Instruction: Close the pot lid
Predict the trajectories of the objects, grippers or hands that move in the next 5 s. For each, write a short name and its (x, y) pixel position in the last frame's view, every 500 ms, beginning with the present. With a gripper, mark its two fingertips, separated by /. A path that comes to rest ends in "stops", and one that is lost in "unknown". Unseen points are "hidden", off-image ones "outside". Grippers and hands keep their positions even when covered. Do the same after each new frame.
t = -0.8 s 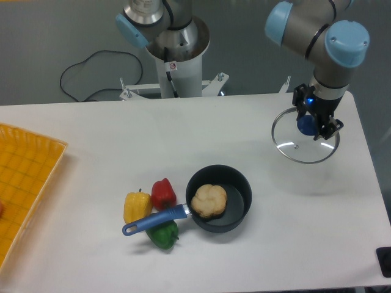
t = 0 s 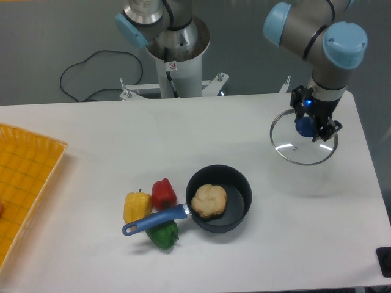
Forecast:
glass pot lid with blue knob: (304, 137) (288, 147) (272, 157) (249, 170) (231, 182) (224, 188) (220, 193) stops
gripper: (314, 138)/(300, 123) (305, 145)/(291, 130) (285, 156)/(272, 141) (249, 175)/(237, 158) (238, 184)/(226, 167) (233, 190)/(221, 173) (226, 195)/(215, 178) stops

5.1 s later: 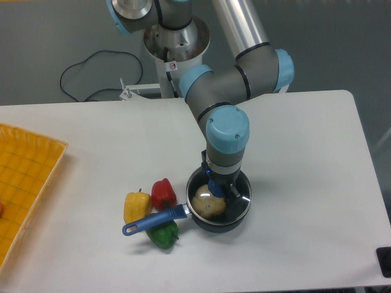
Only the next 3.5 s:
gripper: (226, 197)/(215, 180) (226, 197)/(215, 180) (226, 198)/(215, 181) (226, 198)/(215, 181) (228, 200)/(214, 179) (230, 202)/(212, 175) (235, 191)/(215, 164) (274, 161)/(247, 137)

